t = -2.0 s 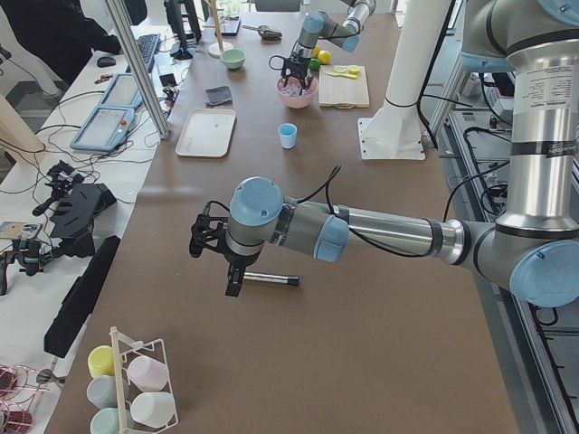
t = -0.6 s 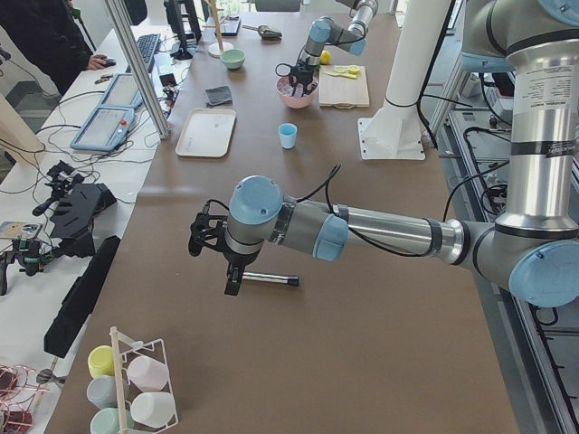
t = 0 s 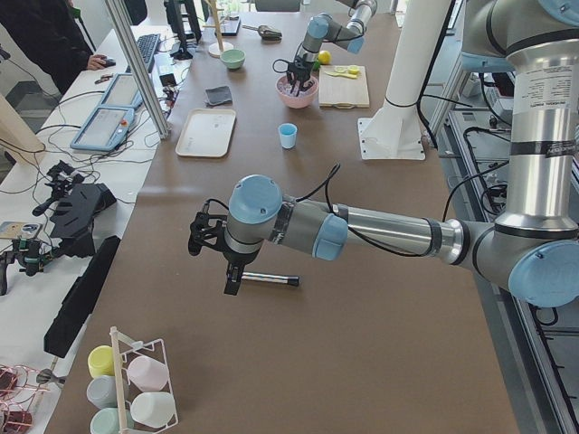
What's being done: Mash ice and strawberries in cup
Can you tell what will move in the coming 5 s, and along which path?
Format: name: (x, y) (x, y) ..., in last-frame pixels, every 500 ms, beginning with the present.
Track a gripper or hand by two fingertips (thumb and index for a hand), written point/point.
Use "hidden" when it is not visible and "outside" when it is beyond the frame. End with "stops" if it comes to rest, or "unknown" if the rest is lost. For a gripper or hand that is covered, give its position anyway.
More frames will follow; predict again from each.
clear ice cube: (294, 93) (289, 96) (284, 99) (286, 109) (288, 119) (289, 127) hidden hidden hidden hidden hidden
human hand on the left: (106, 56)/(111, 61) (101, 52)/(105, 58) (96, 48)/(98, 54) (87, 32)/(90, 38) (78, 16)/(83, 21) (71, 4)/(77, 9) outside outside outside outside outside
robot's right gripper: (294, 95)/(289, 92) (288, 88)/(284, 85) (286, 99)/(282, 95) (287, 117)/(283, 113) (287, 124)/(283, 120) (285, 123)/(276, 113) (278, 99)/(266, 86) (276, 86)/(262, 74) (283, 86)/(269, 76) (292, 93)/(279, 84) (294, 97)/(282, 88)

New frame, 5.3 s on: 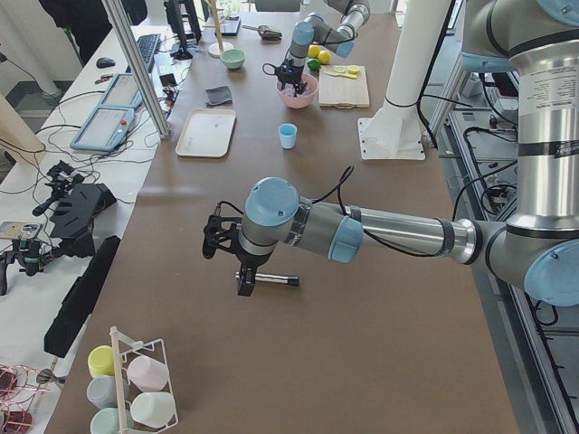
clear ice cube: (289, 92) (289, 92) (287, 90) (284, 86) (283, 90) (285, 108) hidden hidden hidden hidden hidden
robot's left gripper: (242, 288)/(247, 254) (243, 289)/(248, 255) (242, 289)/(248, 254) (243, 289)/(248, 255) (243, 289)/(248, 255) (240, 287)/(245, 253) (240, 287)/(245, 253) (242, 289)/(247, 255) (241, 287)/(246, 253) (244, 276)/(249, 244) (252, 255)/(256, 227)
robot's right gripper: (292, 97)/(281, 89) (290, 96)/(279, 88) (286, 94)/(281, 90) (283, 88)/(279, 85) (283, 86)/(279, 83) (286, 106)/(283, 103) (288, 120)/(285, 117) (288, 123)/(284, 118) (287, 120)/(276, 107) (268, 93)/(257, 80) (257, 64)/(244, 53)

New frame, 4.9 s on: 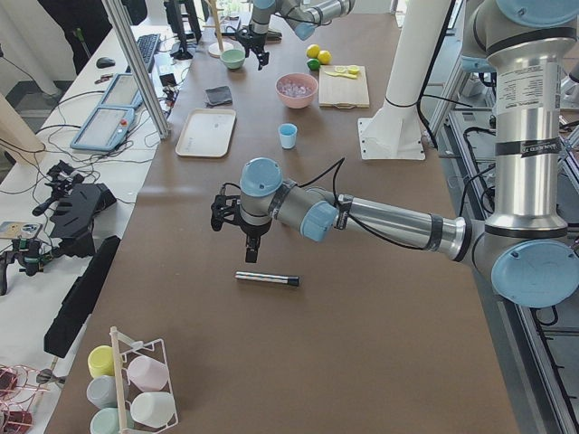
small red strawberry: (285, 222) (285, 222) (285, 222) (285, 222) (285, 219) (281, 203) (276, 176) (281, 149) (285, 126) hidden hidden
robot's left gripper: (250, 259)/(254, 230) (263, 244)/(266, 219) (278, 226)/(280, 206) (281, 226)/(284, 207) (281, 223)/(284, 212) (279, 213)/(281, 206) (270, 169)/(271, 164) (277, 138)/(278, 133) (284, 126)/(284, 121) stops
robot's right gripper: (258, 69)/(245, 58) (255, 46)/(242, 36) (256, 33)/(244, 24) (257, 29)/(245, 21) (256, 27)/(245, 19) (256, 26)/(245, 17) (256, 23)/(246, 15) (257, 13)/(248, 5) (263, 9)/(256, 3) (270, 10)/(265, 3) (267, 10)/(267, 2)

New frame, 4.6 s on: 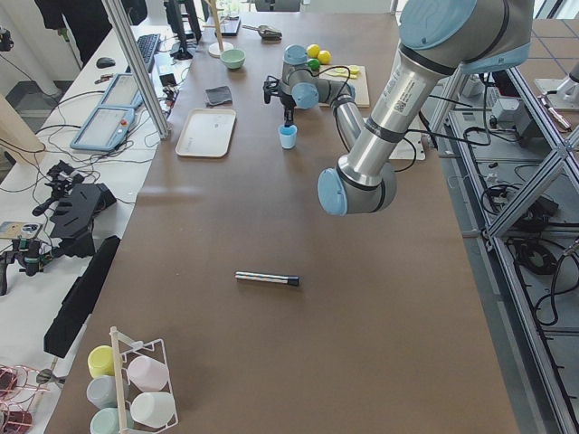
robot's left gripper: (286, 128)/(286, 122) (286, 129)/(286, 123) (285, 129)/(285, 123) (284, 129)/(284, 123) (284, 131)/(283, 121) (277, 140)/(277, 124) (267, 167)/(268, 151) (250, 210)/(255, 192) (228, 266)/(236, 244) (229, 283)/(236, 261) (245, 281)/(251, 259)

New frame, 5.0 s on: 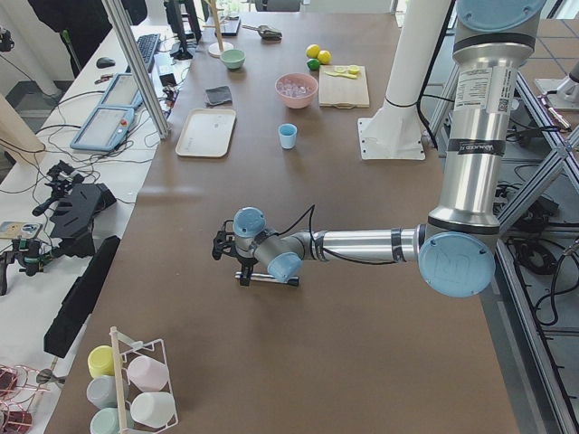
steel muddler with black tip: (268, 278) (268, 277) (262, 261) (251, 235) (241, 206) (237, 155) (239, 124) (241, 103) hidden hidden hidden
robot's left gripper: (246, 281)/(251, 259) (252, 282)/(256, 262) (256, 280)/(257, 273) (251, 265)/(253, 258) (229, 208)/(232, 202) (227, 155)/(229, 149) (226, 120)/(230, 115) (236, 94)/(241, 89) (245, 78)/(251, 73) (243, 80)/(249, 76) (249, 84)/(255, 80)

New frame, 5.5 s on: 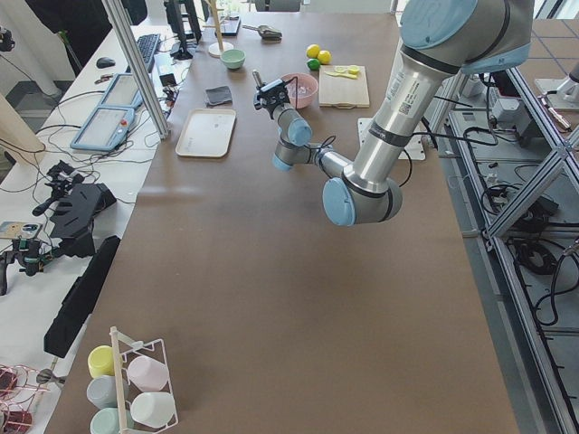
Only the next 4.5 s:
steel muddler with black tip: (266, 93) (274, 101) (279, 107) (280, 109) (279, 109) (278, 106) (277, 103) (270, 107) (251, 128) (232, 150)
human hand on the left: outside outside outside (75, 20)/(78, 27) (76, 21)/(78, 28) (77, 23)/(79, 29) (86, 17)/(88, 23) (93, 13)/(95, 18) outside outside
robot's left gripper: (257, 87)/(263, 84) (266, 97)/(272, 94) (274, 101)/(280, 98) (274, 105)/(280, 102) (272, 97)/(278, 94) (271, 100)/(276, 97) (275, 103)/(281, 100) (266, 90)/(272, 87) (244, 98)/(249, 92) (219, 140)/(221, 132)

